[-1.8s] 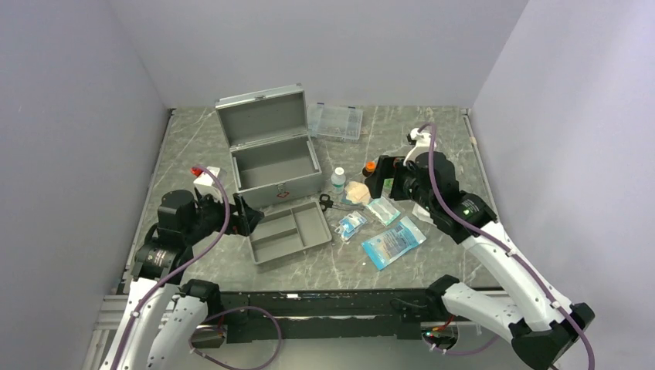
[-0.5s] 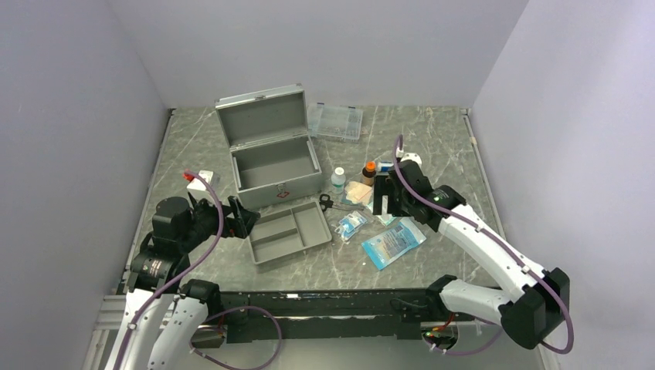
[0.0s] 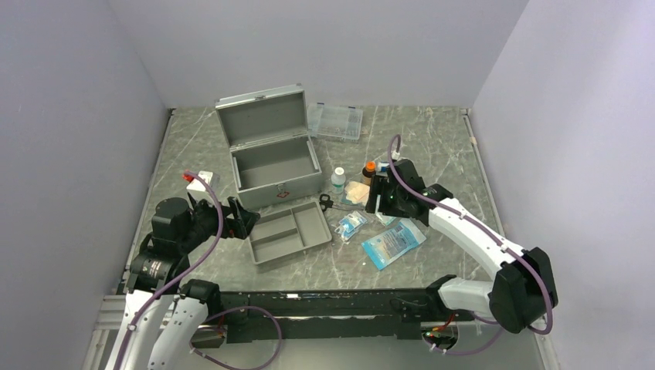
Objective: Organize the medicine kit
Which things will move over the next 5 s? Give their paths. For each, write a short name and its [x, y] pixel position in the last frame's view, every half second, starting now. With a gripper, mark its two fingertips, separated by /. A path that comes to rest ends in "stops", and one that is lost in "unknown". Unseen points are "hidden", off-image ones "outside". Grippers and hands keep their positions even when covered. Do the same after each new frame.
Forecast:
clear packet with teal edge: [383, 211] [383, 211] [383, 211] [383, 211] [383, 211] [383, 211] [382, 209] [387, 199] [368, 170] [324, 152] [292, 146]
robot's right gripper: [367, 208]/[388, 211] [361, 210]/[381, 213] [378, 217]/[399, 225] [379, 203]/[397, 210] [381, 197]/[394, 197] [378, 204]/[390, 205] [383, 203]/[383, 203] [389, 191]/[389, 191] [371, 163]/[371, 163] [327, 144]/[327, 144] [293, 141]/[293, 141]

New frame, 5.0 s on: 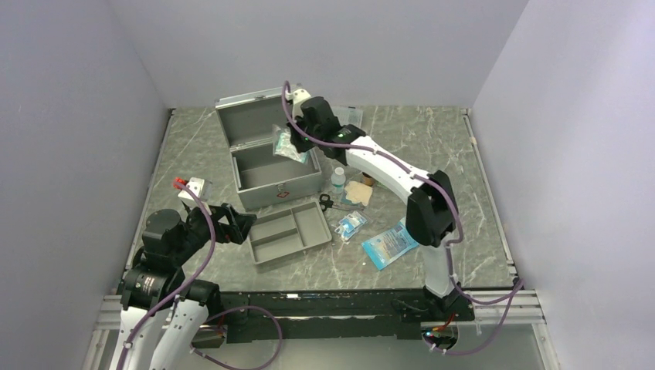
clear packet with teal edge: [290, 145] [289, 158] [290, 169] [292, 175] stops
robot's right gripper: [292, 141]/[292, 141] [282, 156]/[283, 156] [288, 166]/[290, 165] [290, 166]/[302, 155] [314, 134]/[338, 125] [376, 154]/[402, 159] [407, 171]/[431, 184] [420, 194]/[440, 207] [430, 202]/[441, 210] [433, 207]/[433, 207] [437, 198]/[437, 198]

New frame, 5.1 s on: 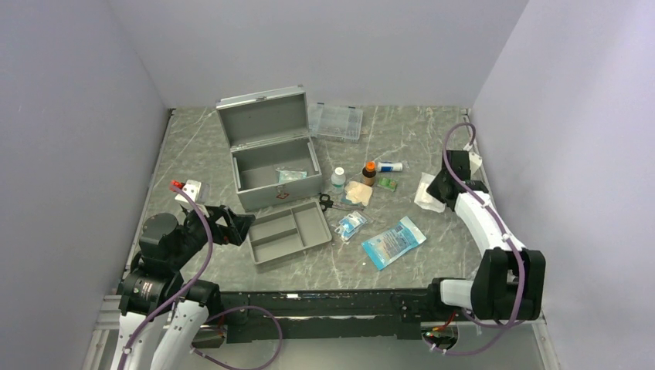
white gauze packet: [431, 193] [394, 153] [336, 134] [289, 141] [271, 164] [257, 173] [259, 177] [259, 178] [259, 178] hidden hidden
robot's left gripper: [226, 208]/[253, 215] [226, 208]/[253, 215] [226, 208]/[253, 215] [224, 208]/[252, 215] [224, 208]/[251, 215] [224, 208]/[251, 215] [224, 208]/[251, 215] [225, 208]/[252, 215] [237, 195]/[264, 202] [268, 190]/[296, 199] [286, 169]/[316, 178]
robot's right gripper: [435, 192]/[435, 192] [398, 153]/[398, 153] [340, 135]/[340, 135] [290, 140]/[290, 140] [277, 166]/[277, 166] [259, 173]/[266, 173] [263, 168]/[279, 169] [293, 154]/[316, 153] [360, 150]/[382, 154] [367, 162]/[387, 164] [364, 164]/[380, 166]

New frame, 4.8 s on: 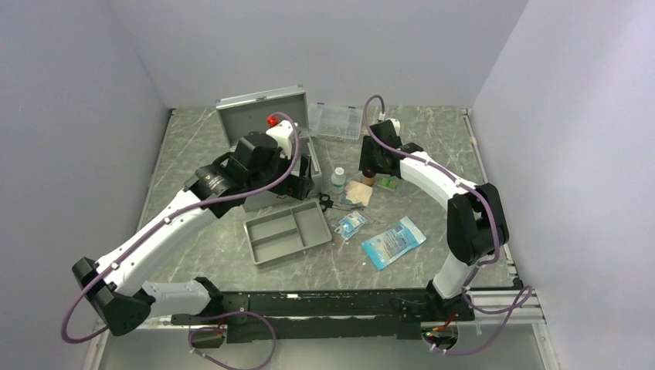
white bottle with green label: [338, 180] [338, 180] [338, 180] [338, 180] [338, 180] [338, 180] [338, 180] [338, 180] [340, 172] [319, 151] [300, 160]
brown bottle with orange cap: [368, 174] [368, 174] [371, 175] [383, 159] [392, 168] [394, 174] [393, 177] [392, 179] stops
robot's left gripper: [283, 174]/[312, 184] [293, 162]/[323, 171] [298, 155]/[327, 163] [319, 154]/[345, 162] [327, 163]/[351, 170] [331, 169]/[350, 175] [333, 172]/[348, 177] [336, 171]/[344, 174] [338, 167]/[346, 169] [316, 135]/[325, 138] [287, 154]/[295, 153]
robot's right gripper: [364, 166]/[382, 168] [365, 164]/[376, 165] [369, 164]/[375, 165] [387, 144]/[395, 145] [398, 162]/[406, 163] [399, 167]/[406, 168] [399, 168]/[406, 169] [399, 170]/[406, 171] [400, 169]/[407, 170] [399, 169]/[406, 170] [395, 171]/[402, 172]

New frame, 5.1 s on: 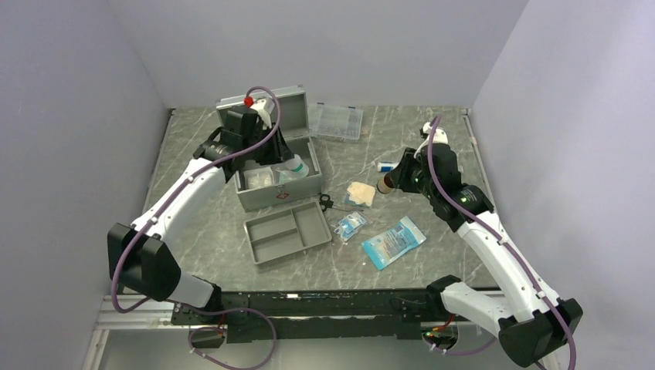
brown bottle with orange cap: [388, 183] [388, 184] [387, 184] [386, 184] [383, 183] [358, 177] [316, 169] [277, 170] [261, 174] [260, 176] [266, 178]
robot's left gripper: [285, 156]/[293, 155] [288, 156]/[295, 155] [290, 162]/[297, 160] [289, 167]/[297, 165] [268, 183]/[289, 179] [259, 162]/[287, 158] [242, 159]/[272, 160] [228, 204]/[257, 210] [228, 209]/[256, 217] stops
robot's right gripper: [394, 173]/[401, 174] [393, 175]/[400, 175] [393, 175]/[399, 175] [393, 175]/[399, 175] [391, 173]/[398, 174] [371, 168]/[378, 169] [327, 156]/[333, 156] [282, 156]/[287, 156] [265, 163]/[270, 164] [263, 166]/[271, 169] [265, 162]/[280, 166]

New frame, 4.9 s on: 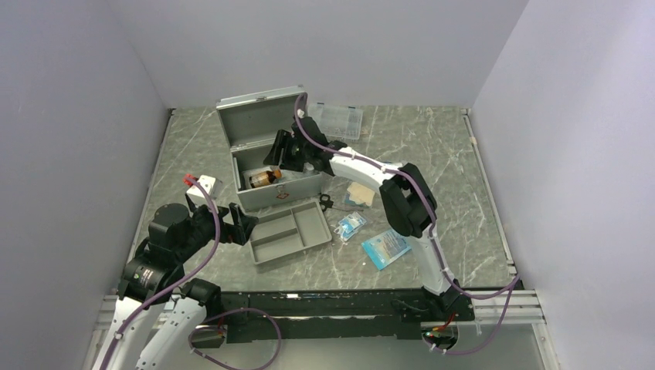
robot's right gripper: [265, 163]/[280, 167] [271, 153]/[288, 153] [287, 159]/[305, 157] [288, 162]/[307, 160] [290, 164]/[309, 162] [291, 167]/[309, 165] [283, 166]/[301, 164] [268, 178]/[286, 176] [263, 172]/[281, 170] [271, 149]/[291, 146] [311, 170]/[334, 165]

